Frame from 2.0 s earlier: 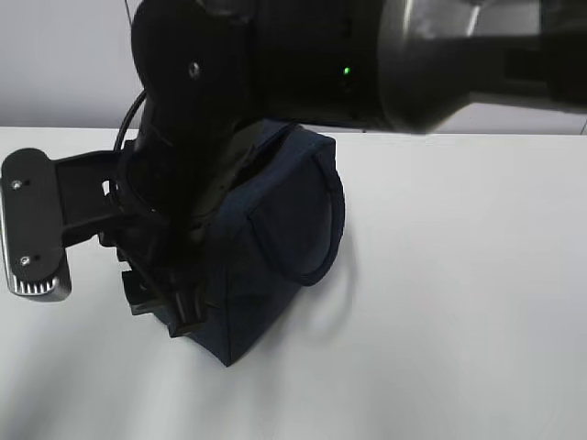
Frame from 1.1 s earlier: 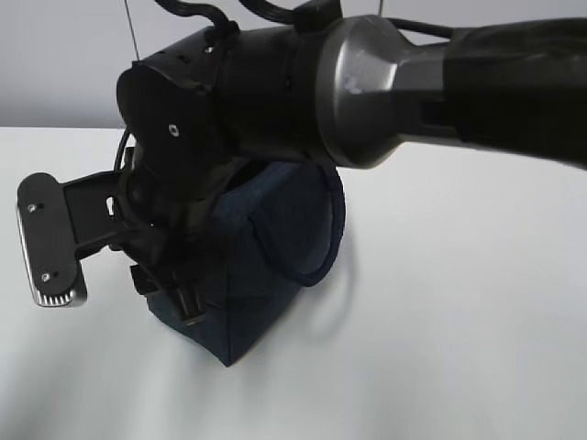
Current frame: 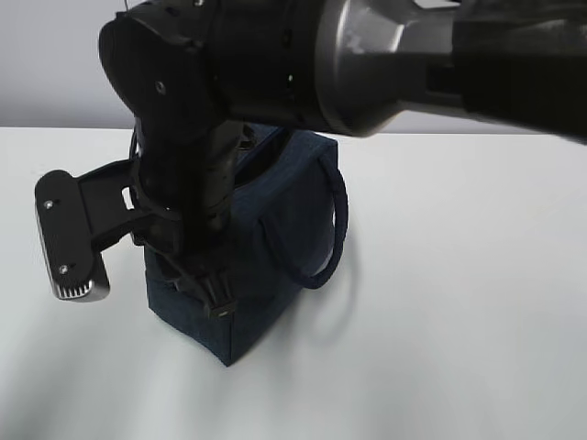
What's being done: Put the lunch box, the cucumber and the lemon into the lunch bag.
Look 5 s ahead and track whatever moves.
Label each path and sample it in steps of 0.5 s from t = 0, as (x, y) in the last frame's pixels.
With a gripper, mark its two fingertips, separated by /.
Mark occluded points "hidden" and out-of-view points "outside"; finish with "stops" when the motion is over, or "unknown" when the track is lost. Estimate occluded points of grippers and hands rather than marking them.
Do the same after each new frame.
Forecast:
navy lunch bag: (242, 235) (242, 235) (242, 235) (242, 234) (244, 231) (247, 227) (249, 224) stops
robot's left gripper: outside outside outside outside outside (11, 229)/(30, 241) (59, 249)/(76, 265) (102, 243)/(115, 256) (126, 231)/(137, 253) (150, 216)/(164, 249) (189, 222)/(192, 232)
robot's right gripper: (188, 279)/(180, 258) (190, 265)/(190, 265) (154, 223)/(154, 223) (153, 206)/(153, 206) (185, 178)/(185, 178) (190, 161)/(190, 161) (200, 158)/(200, 158) (209, 167)/(209, 167) stops

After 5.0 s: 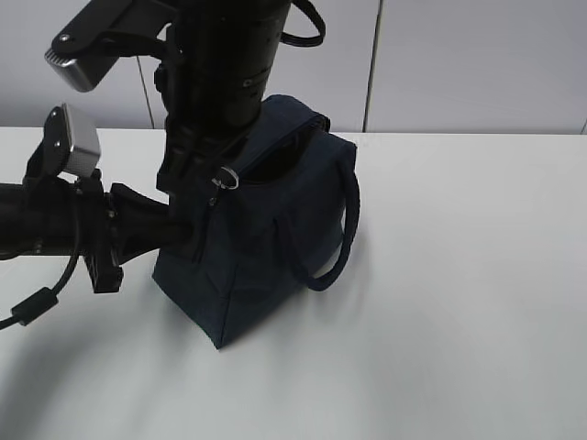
navy lunch bag: (252, 221) (256, 222) (260, 225) (257, 229) (252, 235) (246, 239) (242, 241) (239, 244) (239, 245) (234, 258) (230, 260)
robot's left gripper: (192, 225)/(194, 231) (195, 228)/(196, 229) (198, 239)/(198, 241) (198, 246)/(199, 247) (195, 267)/(196, 269) (188, 269)/(188, 270) (185, 275)/(185, 276) (181, 280)/(182, 282) (179, 287)/(180, 288) (170, 321)/(170, 323) (165, 333)/(165, 334)
robot's right gripper: (207, 166)/(207, 166) (220, 157)/(220, 157) (229, 150)/(229, 150) (217, 117)/(217, 117) (226, 110)/(226, 110) (241, 93)/(241, 93) (240, 89)/(240, 89) (234, 87)/(234, 87) (235, 87)/(235, 87) (247, 70)/(247, 70) (258, 69)/(258, 69)

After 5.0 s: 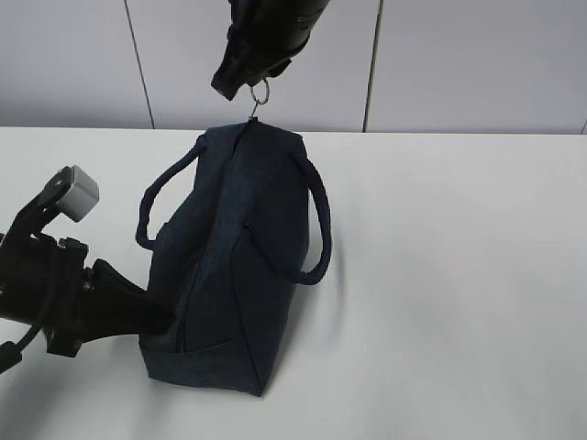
navy lunch bag: (230, 260) (227, 264) (224, 269) (230, 259) (233, 251) stops
robot's left gripper: (165, 333)/(165, 334) (155, 344)/(156, 345) (153, 342)/(153, 343) (166, 313)/(166, 314) (170, 270)/(182, 284) (172, 161)/(187, 161) (189, 128)/(204, 119) (222, 167)/(239, 160) (248, 158)/(257, 155) (248, 158)/(248, 158) (240, 146)/(240, 146)
robot's right gripper: (258, 69)/(258, 69) (264, 79)/(264, 79) (274, 83)/(274, 83) (279, 80)/(279, 80) (283, 76)/(283, 76) (283, 81)/(283, 81) (285, 87)/(285, 87) (280, 88)/(280, 88) stops

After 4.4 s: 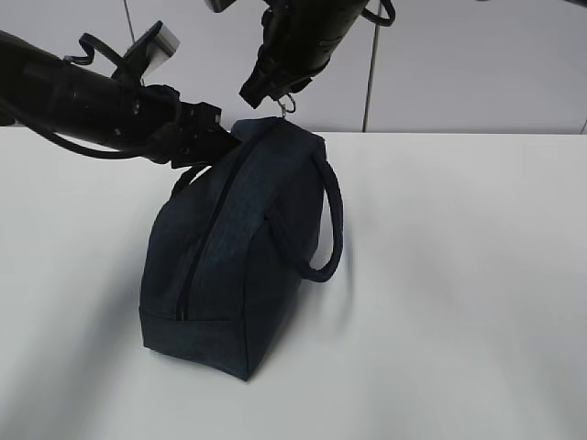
robot's left gripper: (248, 158)/(248, 158) (241, 149)/(241, 149) (220, 137)/(220, 137) (207, 136)/(216, 134) (223, 136)/(243, 128) (239, 155)/(250, 150) (242, 156)/(245, 155) (236, 150)/(238, 149) (230, 146)/(233, 146) (223, 138)/(226, 137) (216, 130)/(218, 129)
robot's right gripper: (278, 91)/(278, 91) (278, 91)/(278, 91) (278, 92)/(278, 92) (279, 93)/(279, 93) (279, 93)/(279, 93) (279, 94)/(279, 94) (279, 93)/(279, 93) (275, 87)/(275, 87) (268, 82)/(268, 82) (261, 78)/(261, 78) (252, 71)/(252, 71)

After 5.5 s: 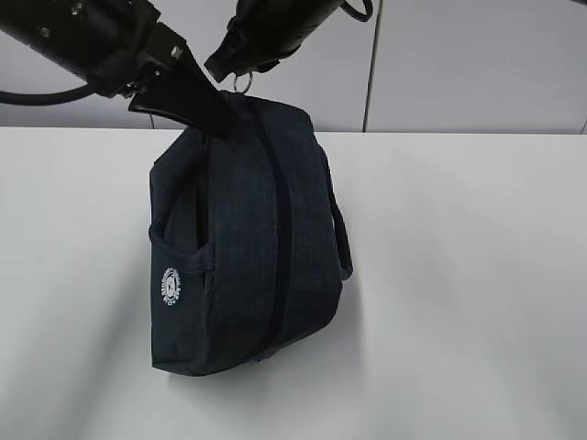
navy lunch bag: (246, 235) (223, 218) (225, 229) (229, 258) (242, 226) (291, 229) (361, 230) (357, 246) (343, 257) stops
robot's left gripper: (230, 130)/(232, 130) (212, 108)/(214, 108) (208, 111)/(210, 111) (215, 124)/(217, 124) (230, 101)/(232, 100) (273, 102)/(276, 101) (340, 102)/(342, 100) (295, 148)/(298, 147) (265, 146)/(283, 134) (216, 95)/(237, 87) outside
robot's right gripper: (246, 64)/(246, 64) (244, 56)/(244, 56) (240, 56)/(242, 54) (238, 28)/(266, 9) outside outside outside outside outside outside outside

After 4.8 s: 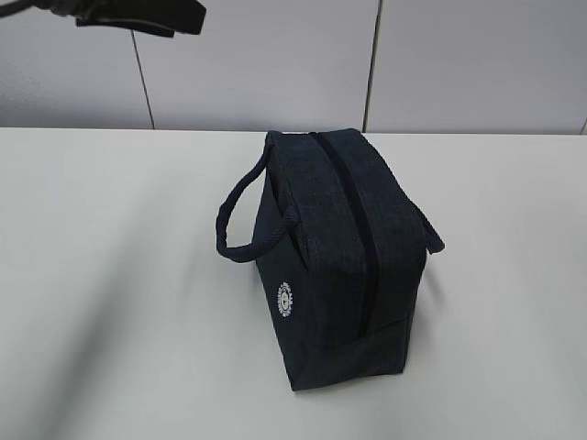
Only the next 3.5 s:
robot's left gripper: (173, 23)/(195, 20) outside outside outside stops

